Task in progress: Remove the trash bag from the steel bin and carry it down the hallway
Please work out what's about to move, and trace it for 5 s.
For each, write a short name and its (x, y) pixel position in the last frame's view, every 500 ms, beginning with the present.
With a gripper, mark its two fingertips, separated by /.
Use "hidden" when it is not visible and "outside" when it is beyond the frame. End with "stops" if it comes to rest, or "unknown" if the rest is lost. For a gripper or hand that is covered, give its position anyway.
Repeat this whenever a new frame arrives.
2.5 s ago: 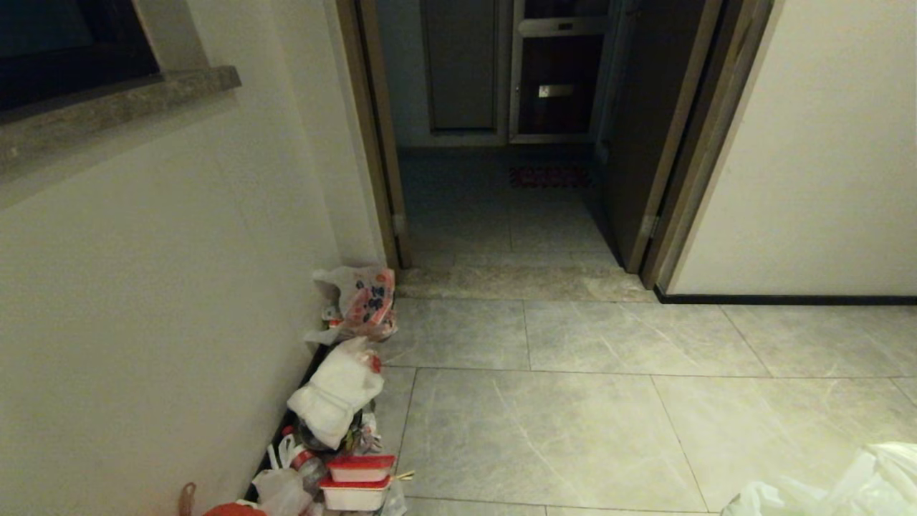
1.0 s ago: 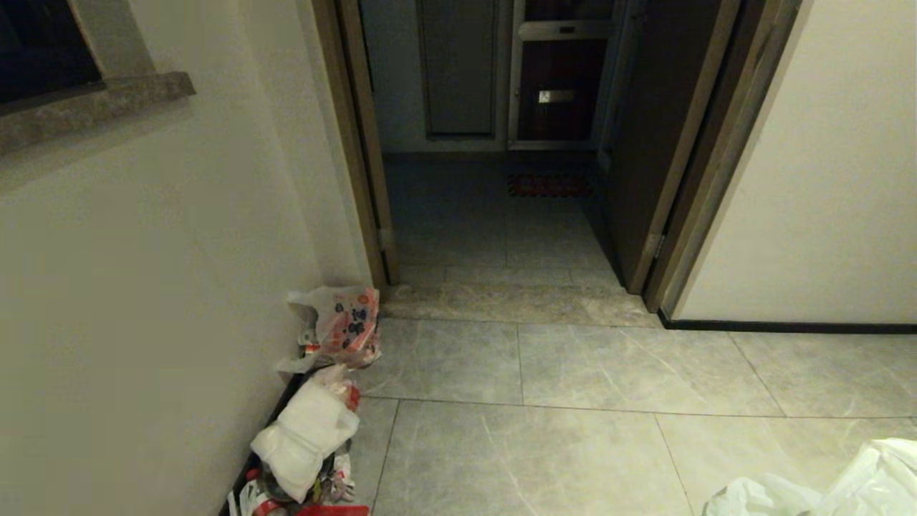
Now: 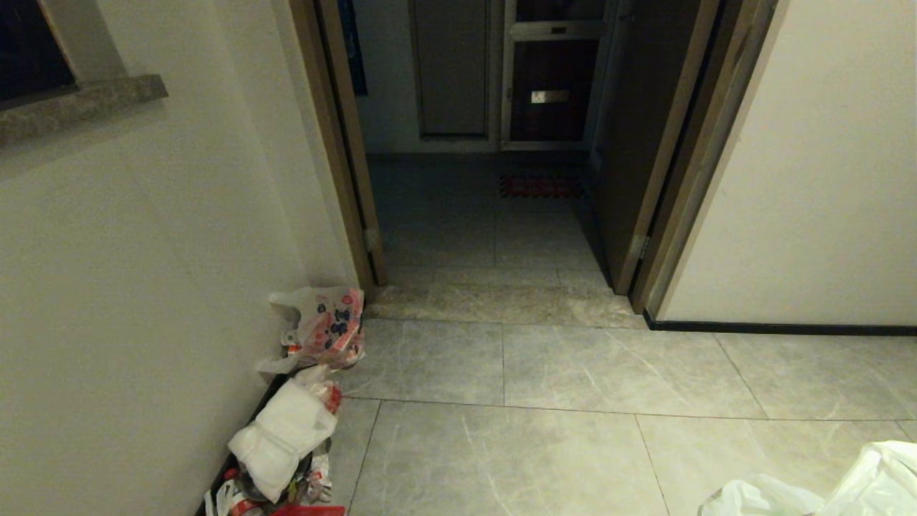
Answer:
white plastic trash bag with green print: (828, 497) (837, 499) (841, 500) (842, 500) (847, 500) (850, 499) (853, 499) (853, 500) (855, 499) (843, 499) (837, 499)

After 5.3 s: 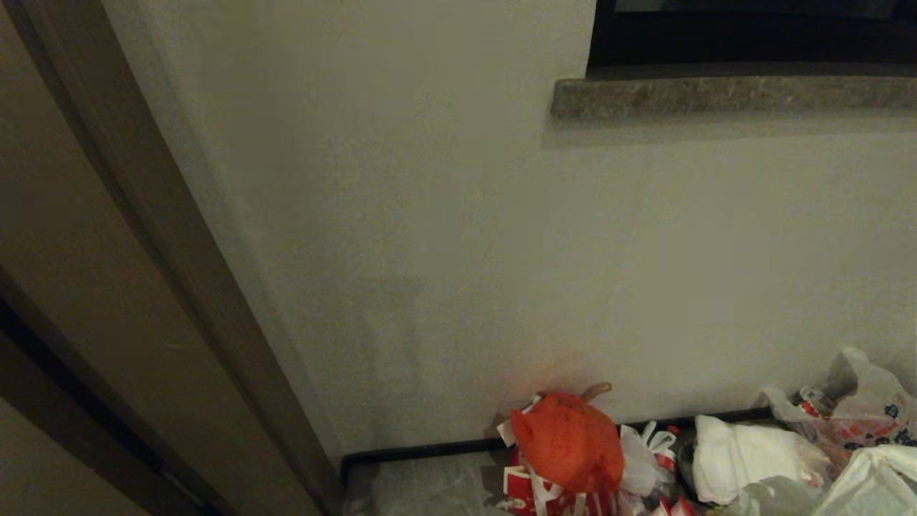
white plastic trash bag with green print: (837, 499) (837, 499) (837, 498) (835, 497) (829, 494) (822, 491) (816, 483) (808, 470) (801, 458) (760, 438) (714, 419)
robot's right gripper: outside outside outside outside outside outside outside outside outside (810, 440)/(812, 440) (744, 408)/(746, 407)

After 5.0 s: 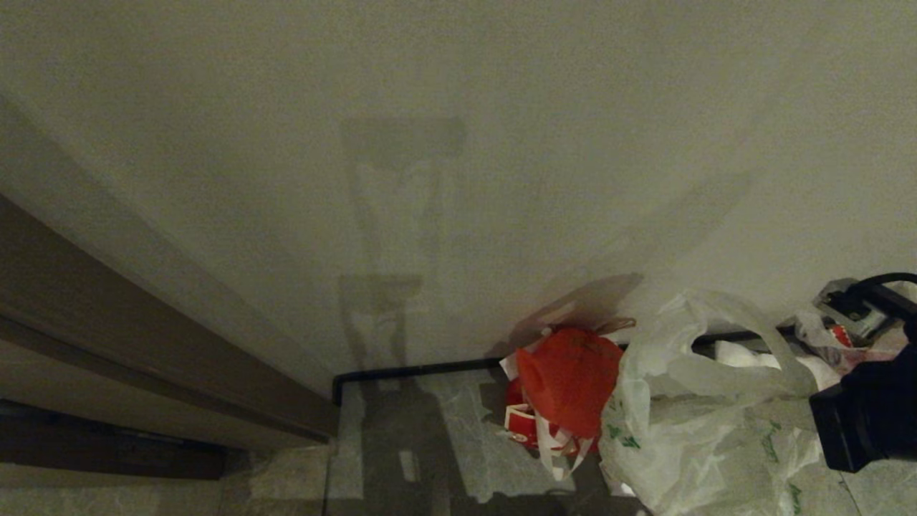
white plastic trash bag with green print: (714, 419) (687, 396) (660, 373) (662, 426) (657, 482) (634, 500) stops
robot's right gripper: (744, 408)/(746, 407) (716, 385)/(717, 384) (694, 366)/(701, 363) (681, 364)/(720, 344) (754, 369)/(812, 346) (852, 400)/(891, 386) outside outside outside outside outside

